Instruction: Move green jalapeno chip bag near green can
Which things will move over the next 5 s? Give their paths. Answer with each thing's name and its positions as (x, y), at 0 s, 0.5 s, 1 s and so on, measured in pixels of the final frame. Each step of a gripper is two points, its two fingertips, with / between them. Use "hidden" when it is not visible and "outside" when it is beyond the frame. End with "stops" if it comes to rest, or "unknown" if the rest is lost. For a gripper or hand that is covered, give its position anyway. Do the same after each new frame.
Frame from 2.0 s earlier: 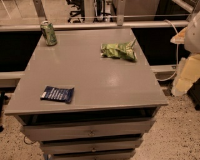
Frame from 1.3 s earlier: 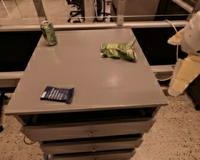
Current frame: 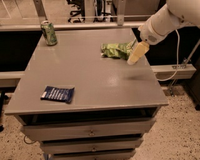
green jalapeno chip bag: (120, 51) (120, 51) (120, 51) (120, 49) (122, 47) stops
robot gripper: (130, 63)/(139, 29) (122, 59)/(134, 32) (119, 55)/(129, 37) (120, 49)/(123, 44) (120, 41)/(121, 39) (119, 40)/(120, 38) (122, 41)/(122, 38) (123, 44)/(125, 39) (122, 50)/(127, 39) (120, 56)/(128, 38) (120, 55)/(125, 43)

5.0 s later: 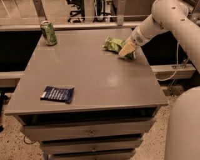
green jalapeno chip bag: (121, 47) (118, 46) (116, 39) (114, 36) (102, 28) (87, 21) (75, 20) (71, 25) (67, 30) (67, 32) (69, 34)
robot gripper: (120, 55)/(125, 43) (120, 48)/(121, 44) (118, 39)/(119, 35) (116, 37)/(117, 33) (104, 29)/(105, 25) (89, 22)/(91, 18) (77, 21)/(78, 17) (73, 26)/(74, 22) (69, 30)/(70, 27) (69, 32)/(70, 29) (71, 33)/(72, 30)

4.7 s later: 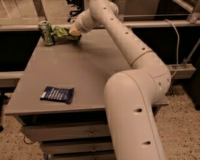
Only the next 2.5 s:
green jalapeno chip bag: (67, 33) (70, 34) (71, 36) (72, 37) (72, 39) (72, 39)
robot gripper: (69, 33)/(71, 29) (72, 34)/(73, 30) (76, 35)/(80, 25) (82, 37)/(88, 18) (87, 38)/(97, 11) (107, 34)/(118, 9)

